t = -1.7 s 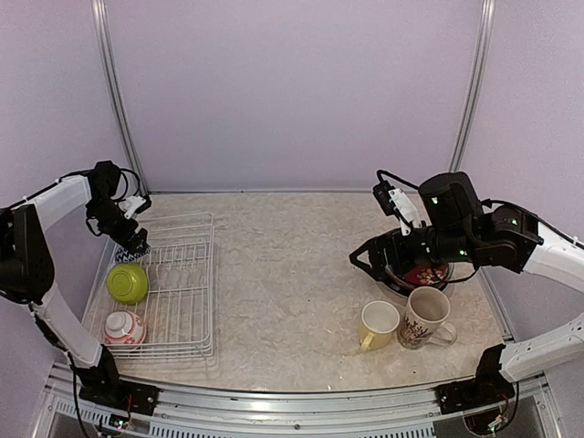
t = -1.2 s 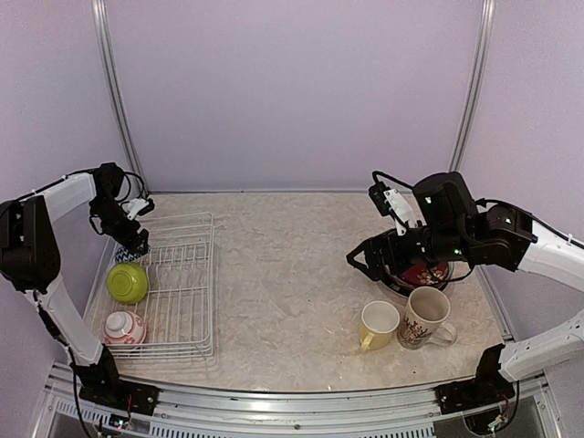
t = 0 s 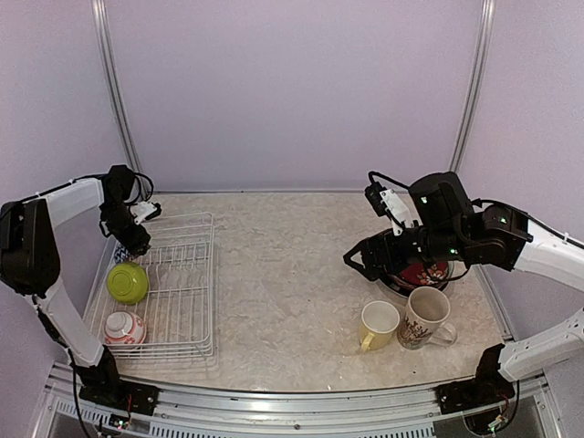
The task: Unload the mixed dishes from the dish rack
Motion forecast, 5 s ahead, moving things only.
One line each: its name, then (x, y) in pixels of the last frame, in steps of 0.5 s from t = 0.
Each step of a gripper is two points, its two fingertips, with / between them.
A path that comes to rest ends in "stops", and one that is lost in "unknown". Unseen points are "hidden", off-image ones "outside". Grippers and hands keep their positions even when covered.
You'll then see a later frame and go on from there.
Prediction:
blue and red patterned bowl: (130, 251) (130, 239) (130, 228) (142, 195) (202, 193) (267, 219) (292, 228) (304, 245) (345, 257) (341, 274) (342, 279)
robot's left gripper: (129, 239)/(144, 253) (123, 234)/(138, 249) (125, 219)/(141, 234) (133, 183)/(153, 193) (187, 174)/(196, 171) (256, 210)/(261, 198) (282, 224)/(285, 210) (269, 230)/(279, 214) (180, 215)/(208, 197) (123, 254)/(150, 227) (100, 283)/(124, 252)
robot's right gripper: (346, 258)/(378, 242) (343, 257)/(376, 241) (342, 256)/(375, 241) (338, 250)/(371, 236) (301, 229)/(336, 219) (287, 221)/(318, 218) (301, 228)/(314, 228) (320, 246)/(321, 246) (360, 263)/(361, 263) (356, 282)/(358, 282) (348, 278)/(368, 274)

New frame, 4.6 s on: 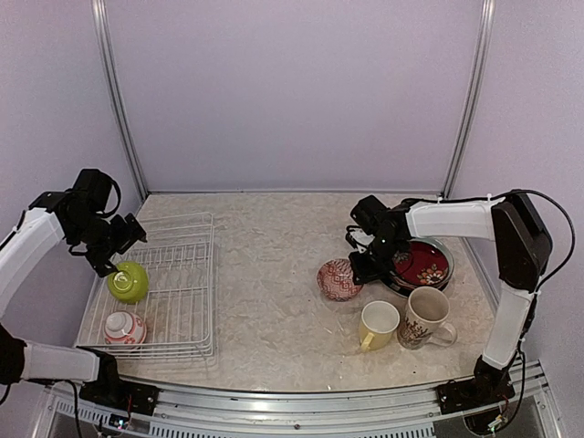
lime green bowl: (128, 282) (128, 282) (128, 282) (129, 282) (138, 280) (143, 279) (144, 277) (144, 276) (145, 278) (142, 285) (139, 294)
white bowl with red floral pattern: (124, 330) (124, 330) (124, 330) (125, 330) (133, 328) (137, 327) (138, 327) (138, 327) (138, 328) (138, 331) (137, 338)
white wire dish rack: (155, 287) (155, 287) (155, 287) (156, 287) (164, 287) stops
robot's left gripper: (117, 267)/(145, 240) (100, 284)/(122, 252) (101, 278)/(124, 251) (108, 275)/(132, 251) (123, 274)/(147, 249) (137, 280)/(163, 256) (125, 272)/(151, 255) (142, 268)/(167, 251) (145, 281)/(172, 263) (135, 315)/(162, 295) (138, 288)/(166, 265)
robot's right gripper: (355, 283)/(361, 281) (345, 269)/(369, 264) (343, 258)/(368, 253) stops

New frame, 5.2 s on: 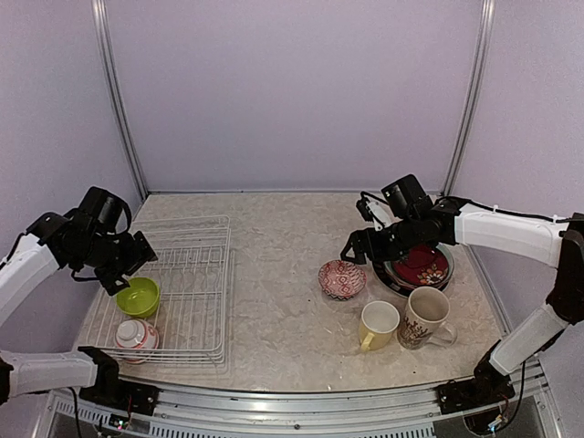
lime green bowl: (138, 297) (139, 297) (140, 297) (140, 280) (153, 241) (219, 221) (289, 243) (310, 262) (313, 261) (323, 261) (336, 265)
robot's left gripper: (128, 282)/(155, 257) (116, 306)/(133, 285) (124, 312)/(131, 304) (125, 306)/(126, 305) (129, 260)/(130, 259) (200, 219)/(201, 218) (279, 243)/(281, 243) (292, 254)/(293, 254) (289, 257)/(296, 259) (262, 242)/(287, 247) (217, 210)/(249, 206)
robot's right gripper: (342, 257)/(367, 255) (341, 256)/(366, 255) (343, 258)/(367, 257) (343, 258)/(368, 256) (344, 255)/(369, 254) (341, 251)/(366, 252) (337, 243)/(362, 245) (323, 246)/(344, 246) (325, 260)/(326, 260) (339, 256)/(340, 256) (364, 256)/(364, 256)

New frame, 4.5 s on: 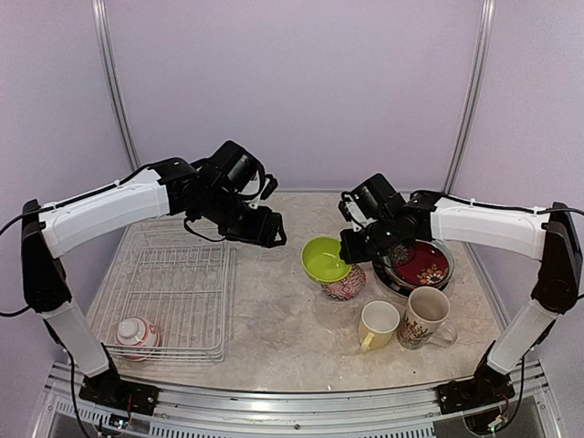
lime green bowl: (327, 260) (336, 266) (345, 272) stops
white bowl with red floral pattern: (138, 339) (138, 339) (138, 339) (138, 339) (138, 339) (138, 338) (143, 329) (150, 323) (157, 321) stops
robot's left gripper: (259, 238)/(285, 243) (213, 208)/(245, 204) (161, 207)/(194, 195) (134, 255)/(168, 236) (122, 317)/(150, 296) (130, 328)/(144, 318) (139, 315)/(141, 314) (156, 302)/(156, 302) (160, 294)/(179, 287) (133, 311)/(165, 295) (141, 317)/(165, 307)
robot's right gripper: (343, 255)/(344, 255) (363, 257)/(364, 257) (360, 266)/(361, 266) (352, 265)/(362, 264) (345, 255)/(366, 251) (346, 249)/(369, 245) (348, 253)/(370, 250) (351, 255)/(374, 252) stops

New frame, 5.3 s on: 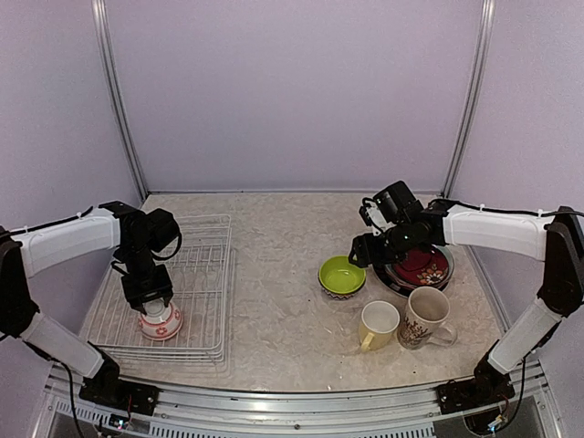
white bowl with red floral pattern: (160, 319) (163, 314) (165, 301) (185, 254) (223, 215) (254, 198) (284, 207) (317, 219) (340, 244) (349, 263) (344, 272)
robot's left gripper: (146, 312)/(166, 306) (150, 310)/(168, 304) (148, 298)/(166, 291) (160, 255)/(175, 243) (202, 218)/(213, 204) (236, 200)/(245, 186) (260, 208)/(269, 195) (224, 199)/(239, 175) (214, 203)/(230, 178) (218, 206)/(234, 181) (219, 210)/(235, 184)
robot's right gripper: (350, 260)/(373, 258) (350, 259)/(373, 256) (339, 253)/(362, 252) (305, 242)/(329, 244) (273, 211)/(293, 220) (266, 184)/(275, 194) (277, 198)/(278, 199) (311, 214)/(312, 215) (331, 236)/(333, 236) (331, 268)/(333, 268) (320, 273)/(334, 267)

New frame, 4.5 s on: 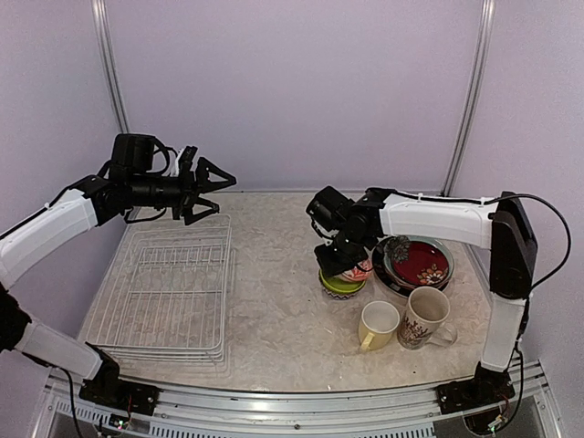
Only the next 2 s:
robot's left gripper: (219, 207)/(234, 181) (219, 210)/(235, 184) (214, 210)/(231, 185) (174, 174)/(195, 154) (92, 126)/(110, 111)
robot's right gripper: (331, 269)/(333, 269) (318, 272)/(334, 265) (322, 237)/(351, 228) (381, 167)/(423, 162) (460, 114)/(494, 119)

